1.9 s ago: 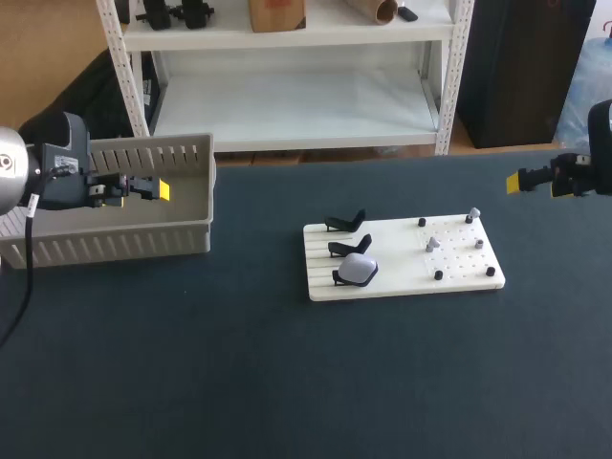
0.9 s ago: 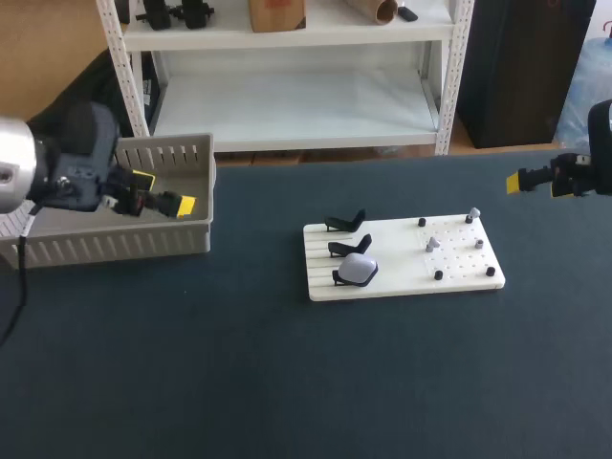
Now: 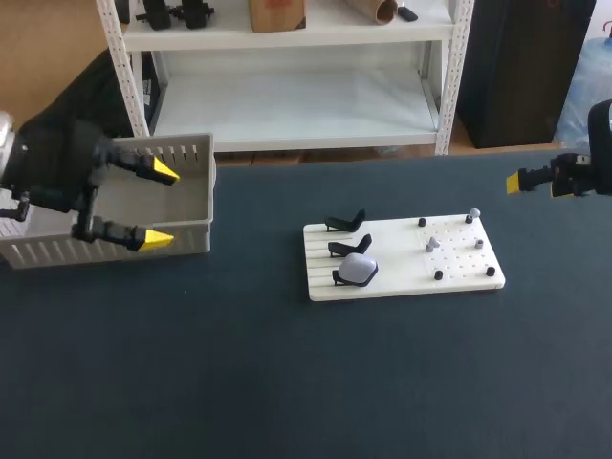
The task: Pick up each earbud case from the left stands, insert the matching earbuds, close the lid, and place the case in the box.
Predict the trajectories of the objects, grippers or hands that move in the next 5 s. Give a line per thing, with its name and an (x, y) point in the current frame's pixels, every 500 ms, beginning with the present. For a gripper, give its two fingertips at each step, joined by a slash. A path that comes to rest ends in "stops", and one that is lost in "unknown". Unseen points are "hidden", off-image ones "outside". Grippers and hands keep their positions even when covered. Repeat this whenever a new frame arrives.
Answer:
robot's left gripper: (177, 182)/(171, 236) (250, 203)/(250, 255) (283, 215)/(287, 265) (294, 227)/(305, 272) (326, 236)/(335, 276) (346, 245)/(352, 278) (352, 255)/(358, 286) (354, 258)/(359, 283) (353, 258)/(357, 284) (349, 255)/(353, 283) (352, 260)/(355, 284)

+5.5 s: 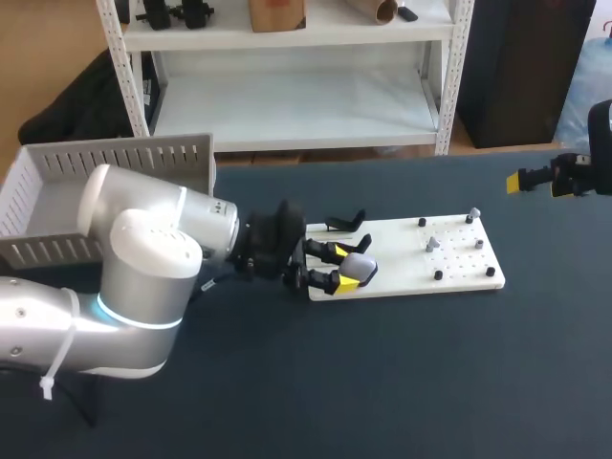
lavender earbud case: (358, 268) (358, 268) (358, 268) (359, 267) (359, 265) (354, 250) (368, 226) (383, 203) (394, 195) (401, 200) (403, 197)
robot's left gripper: (353, 263)/(356, 283) (354, 263)/(357, 281) (356, 263)/(358, 279) (356, 267)/(357, 277) (357, 266)/(358, 276) (354, 251)/(355, 261) (354, 209)/(356, 220) (380, 192)/(382, 204) (389, 192)/(392, 203) (400, 201)/(403, 213) (403, 201)/(405, 213)
robot's right gripper: (511, 188)/(553, 191) (511, 188)/(553, 191) (511, 188)/(553, 191) (511, 188)/(553, 191) (511, 188)/(553, 191) (511, 188)/(553, 191) (488, 195)/(530, 197) (434, 211)/(478, 208) (414, 213)/(458, 208) (411, 210)/(454, 205) (415, 202)/(458, 198)

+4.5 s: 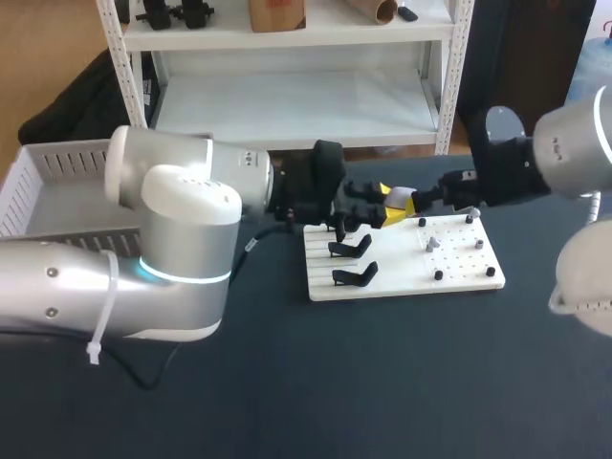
lavender earbud case: (401, 200) (403, 197) (390, 193) (370, 185) (353, 178) (348, 176) stops
robot's left gripper: (400, 201)/(403, 213) (403, 201)/(405, 213) (391, 199)/(394, 210) (372, 190)/(373, 202) (353, 181)/(355, 192) stops
robot's right gripper: (411, 210)/(454, 205) (415, 202)/(458, 198) (445, 193)/(489, 183) (483, 205)/(528, 183) (482, 207)/(528, 180) (483, 207)/(529, 178) (475, 229)/(518, 199) (463, 227)/(504, 200) (468, 223)/(491, 208) (471, 226)/(495, 211) (471, 223)/(489, 211)

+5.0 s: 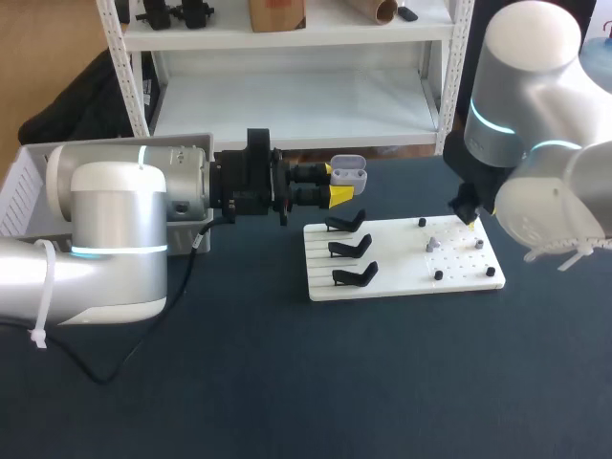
lavender earbud: (476, 212) (482, 204) (488, 196) (492, 187) (496, 192) (491, 194) (452, 181) (410, 171) (390, 164) (369, 159) (358, 159)
robot's right gripper: (471, 223)/(489, 211) (477, 220)/(484, 215) (482, 203)/(490, 198) (486, 189)/(494, 184) (489, 192)/(498, 188) (489, 199)/(499, 195) (445, 182)/(458, 182) (412, 172)/(423, 174) (388, 163)/(398, 166) (372, 159)/(378, 165) (355, 158)/(361, 163)

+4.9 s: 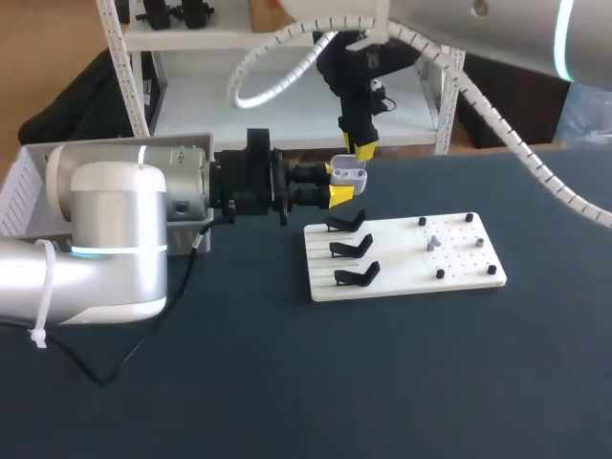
lavender earbud: (360, 157) (351, 165) (353, 169) (355, 172) stops
robot's right gripper: (359, 155)/(364, 161) (350, 163)/(355, 168) (353, 170)/(359, 175) (355, 171)/(361, 176) (354, 170)/(360, 175) (355, 176)/(360, 181) (351, 175)/(359, 182) (351, 157)/(363, 164) (394, 166)/(411, 170) (388, 164)/(450, 185) (413, 187)/(474, 210)

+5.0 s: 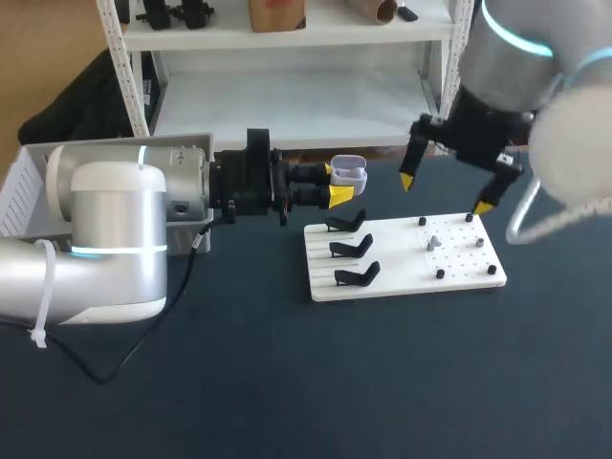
lavender earbud: (435, 242) (435, 242) (435, 242) (435, 242) (435, 242) (435, 242) (435, 242) (435, 242) (435, 242) (439, 234) (445, 222)
robot's right gripper: (413, 187)/(474, 210) (415, 194)/(475, 218) (409, 216)/(466, 242) (420, 236)/(473, 260) (414, 239)/(457, 258) (420, 239)/(446, 251) (422, 242)/(444, 251) (426, 242)/(445, 249) (428, 244)/(446, 250) (431, 246)/(441, 250) (436, 232)/(446, 235)

